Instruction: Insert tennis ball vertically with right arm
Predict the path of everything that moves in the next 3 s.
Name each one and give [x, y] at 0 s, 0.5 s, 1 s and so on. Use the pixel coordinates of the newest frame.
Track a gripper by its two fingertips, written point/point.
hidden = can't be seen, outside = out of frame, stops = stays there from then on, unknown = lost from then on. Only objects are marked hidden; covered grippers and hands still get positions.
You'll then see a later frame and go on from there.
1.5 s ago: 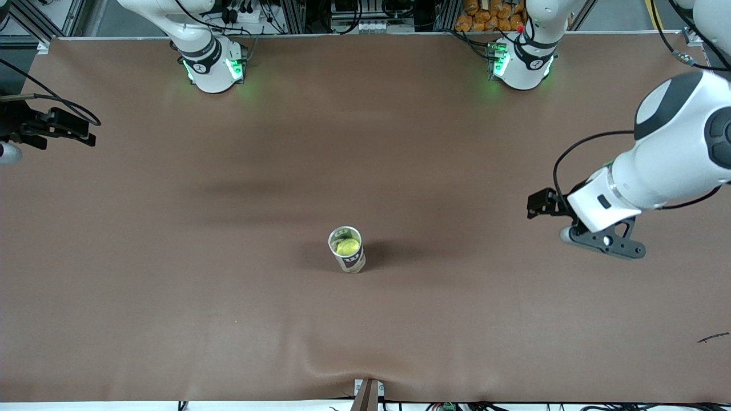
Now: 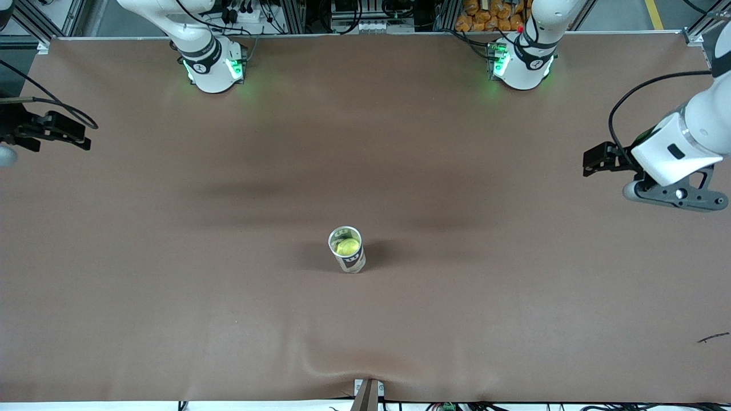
robot's left gripper: [586, 173]/[633, 180] [596, 166]/[647, 171] [598, 173]/[647, 172] [612, 165]/[661, 159] [632, 156]/[684, 148] [638, 144]/[686, 135] [627, 136]/[674, 129]

